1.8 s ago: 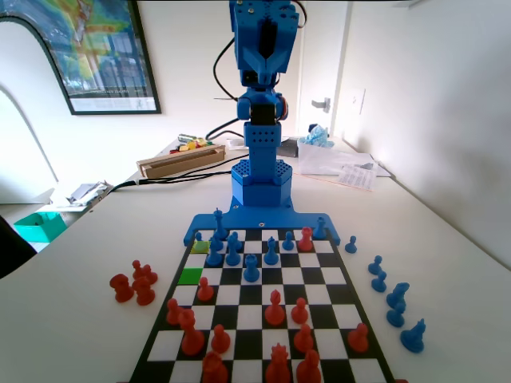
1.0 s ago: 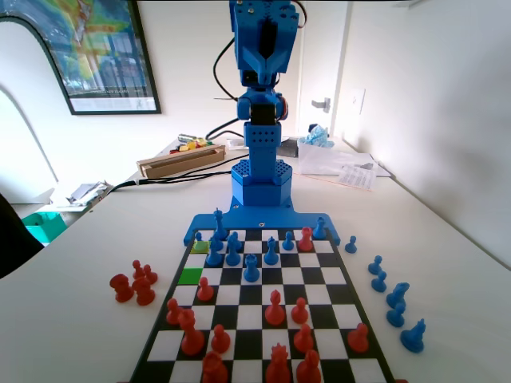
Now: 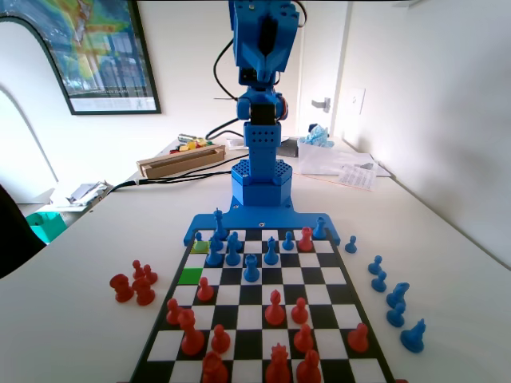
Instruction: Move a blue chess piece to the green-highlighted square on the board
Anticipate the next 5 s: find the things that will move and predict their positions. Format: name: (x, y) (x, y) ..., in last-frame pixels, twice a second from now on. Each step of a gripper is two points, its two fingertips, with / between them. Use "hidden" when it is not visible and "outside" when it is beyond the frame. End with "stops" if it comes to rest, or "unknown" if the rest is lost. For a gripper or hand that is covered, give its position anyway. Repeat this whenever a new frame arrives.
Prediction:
gripper: (259, 97)/(259, 97) (251, 77)/(251, 77) (204, 112)/(204, 112) (168, 157)/(168, 157) (155, 216)/(155, 216) (177, 244)/(177, 244) (176, 248)/(180, 248) (182, 250)/(189, 251) (187, 250)/(195, 251) (193, 252)/(201, 253) (192, 257)/(200, 258)

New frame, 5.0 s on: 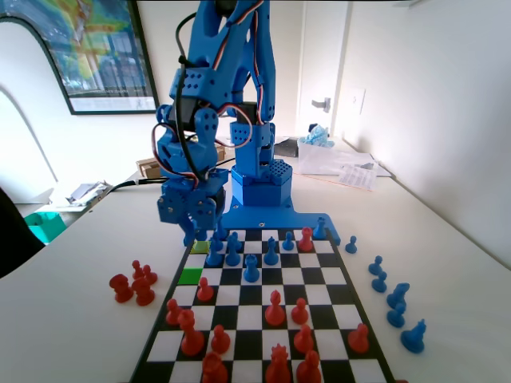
small blue pawn: (199, 242) (200, 242) (194, 238) (183, 247) (187, 259) (189, 268) stops
gripper: (192, 257)/(200, 258) (196, 258)/(198, 258) (193, 256)/(194, 256) (173, 262)/(175, 262) (180, 283)/(181, 283) (189, 283)/(191, 284) (183, 286)/(184, 286) (176, 290)/(177, 290) (179, 293)/(184, 293) (183, 289)/(191, 291) (171, 280)/(179, 281)

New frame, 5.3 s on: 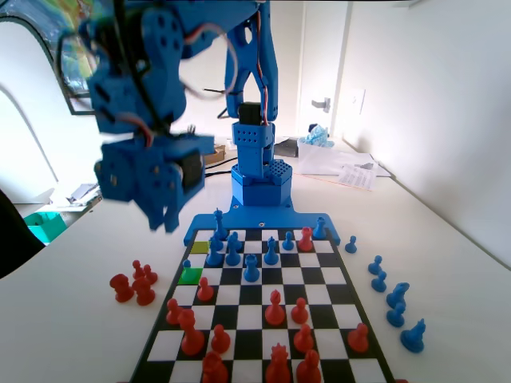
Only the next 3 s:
gripper: (160, 255)/(170, 256) (197, 175)/(206, 176) (247, 109)/(255, 109) (259, 114)/(264, 114) (262, 115)/(265, 115) (261, 106)/(261, 106) (258, 99)/(258, 99)

